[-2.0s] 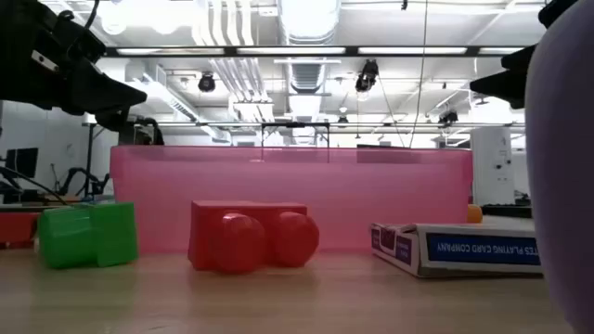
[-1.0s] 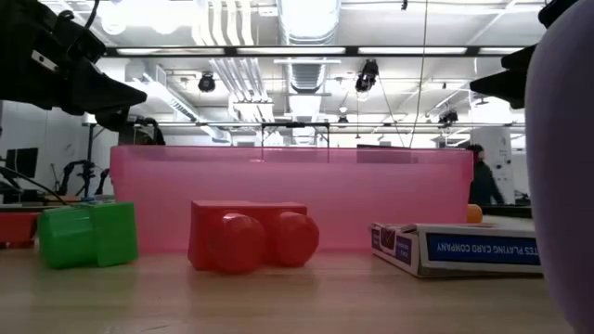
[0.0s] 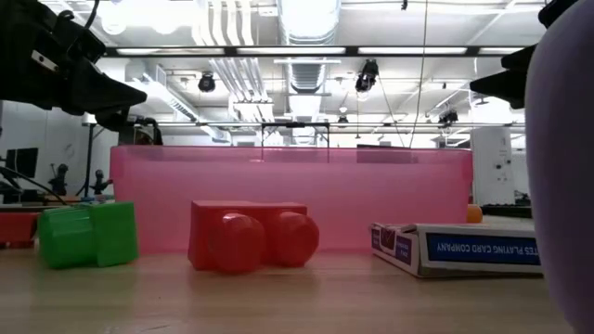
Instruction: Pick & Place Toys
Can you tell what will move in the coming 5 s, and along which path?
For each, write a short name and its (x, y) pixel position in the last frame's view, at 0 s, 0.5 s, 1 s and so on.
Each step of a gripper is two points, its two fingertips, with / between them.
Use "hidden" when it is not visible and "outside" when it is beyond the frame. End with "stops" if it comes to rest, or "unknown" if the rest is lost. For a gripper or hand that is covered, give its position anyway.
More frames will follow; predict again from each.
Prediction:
robot's left gripper: (142, 99)/(142, 99) (142, 99)/(142, 99) (142, 98)/(142, 98) (146, 100)/(146, 100) (151, 103)/(151, 103) (151, 105)/(151, 105) (152, 111)/(152, 111) (160, 129)/(158, 121) (161, 139)/(161, 131) (173, 134)/(171, 131) (179, 135)/(165, 130)
robot's right gripper: (502, 64)/(472, 87) (502, 65)/(472, 86) (503, 70)/(471, 82) (498, 44)/(469, 65) (489, 34)/(466, 59) (479, 30)/(464, 56) (483, 19)/(464, 51) (457, 56)/(447, 77) (401, 93)/(403, 99) (346, 57)/(343, 71) (330, 22)/(318, 47)

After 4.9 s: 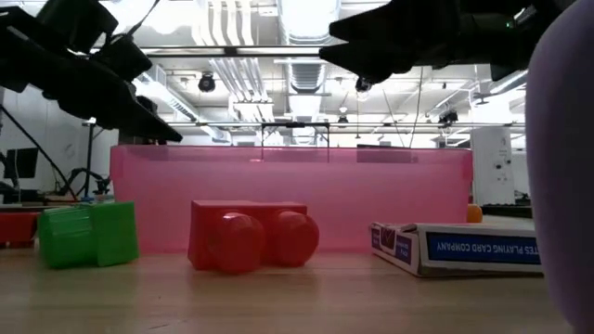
robot's left gripper: (180, 138)/(169, 134) (159, 126)/(129, 114) (156, 146)/(150, 147) (173, 172)/(176, 179) (182, 188)/(187, 198) (189, 190)/(192, 199) (192, 208)/(196, 221) (198, 213)/(200, 225) (195, 212)/(196, 219) (198, 188)/(200, 194) (212, 140)/(215, 139)
robot's right gripper: (329, 27)/(318, 51) outside/(364, 3) outside/(380, 13) outside/(367, 20) outside/(367, 20) outside/(367, 20) outside/(367, 20) outside/(367, 21) outside/(367, 22) stops

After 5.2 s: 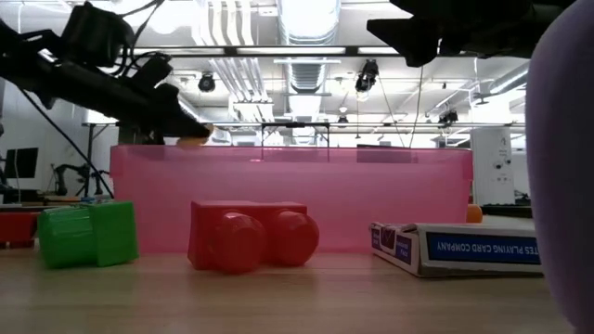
robot's left gripper: (202, 135)/(207, 134) (190, 147)/(197, 147) (188, 161)/(197, 162) (193, 156)/(204, 156) (183, 156)/(185, 156) (151, 171)/(158, 167) (143, 190)/(152, 186) (132, 204)/(141, 208) (124, 214)/(132, 219) (126, 215)/(129, 218) (167, 207)/(168, 208)

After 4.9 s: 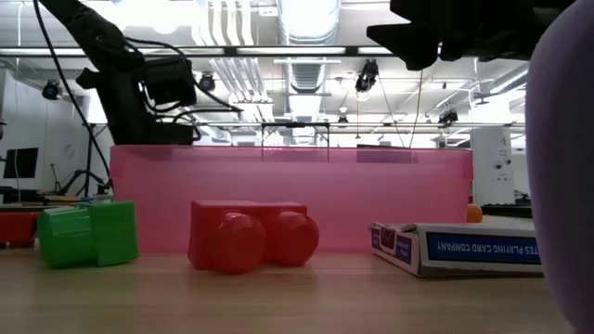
small teal toy: hidden hidden hidden (230, 128) (213, 149) hidden hidden hidden hidden hidden hidden
robot's left gripper: (158, 210)/(160, 211) (175, 207)/(175, 208) (227, 169)/(226, 166) (230, 135)/(233, 132) (211, 155)/(217, 154) (204, 162)/(213, 163) (204, 163)/(213, 164) (219, 132)/(223, 132) (200, 106)/(197, 102) (175, 102)/(154, 89) (175, 115)/(159, 107)
robot's right gripper: (389, 6)/(366, 32) (389, 6)/(366, 32) (389, 7)/(366, 33) (388, 7)/(366, 33) (387, 8)/(366, 33) (387, 8)/(366, 33) (387, 8)/(366, 33) (387, 10)/(366, 35) (386, 12)/(365, 36) (386, 12)/(365, 38) (361, 75)/(354, 86)

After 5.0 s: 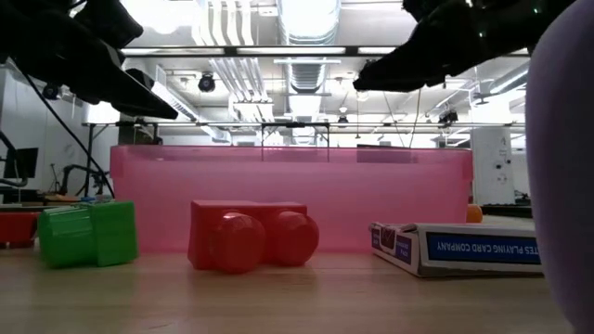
oblong orange toy: (460, 214) (460, 214) (460, 214) (460, 214) (460, 214) (461, 214) (468, 213) (472, 210) (446, 177) (354, 96) (265, 95)
robot's left gripper: (175, 115)/(159, 107) (179, 114)/(168, 109) (179, 114)/(168, 109) (180, 114)/(178, 109) (181, 110)/(182, 104) (180, 112)/(181, 106) (180, 112)/(181, 106) (180, 112)/(181, 106) (179, 116)/(179, 112) stops
robot's right gripper: (360, 77)/(354, 87) (367, 130)/(366, 131) (397, 174)/(395, 171) (412, 175)/(432, 179) (422, 183)/(452, 186) (422, 205)/(452, 206) (433, 227)/(458, 226) (438, 225)/(444, 224) (415, 177)/(421, 178) (331, 86)/(335, 92) (249, 87)/(255, 92)

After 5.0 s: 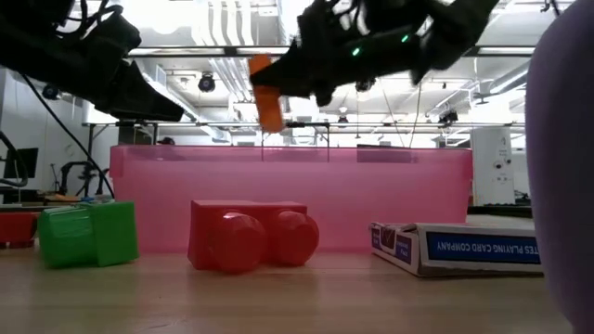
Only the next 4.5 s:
oblong orange toy: (265, 94) (253, 116) (246, 142) hidden hidden hidden hidden hidden hidden hidden
robot's left gripper: (180, 117)/(182, 113) (181, 114)/(183, 111) (180, 116)/(182, 113) (180, 116)/(182, 114) (180, 117)/(181, 115) (178, 122)/(180, 120) (179, 120)/(180, 119) (179, 120)/(180, 118) (183, 110)/(184, 106) (166, 84)/(158, 74)
robot's right gripper: (251, 83)/(256, 88) (241, 107)/(247, 111) (235, 141)/(241, 143) (223, 144)/(234, 150) (220, 125)/(232, 132) (192, 66)/(205, 76) (207, 49)/(215, 63) (251, 43)/(257, 57) (308, 74)/(310, 85) (319, 81)/(321, 92)

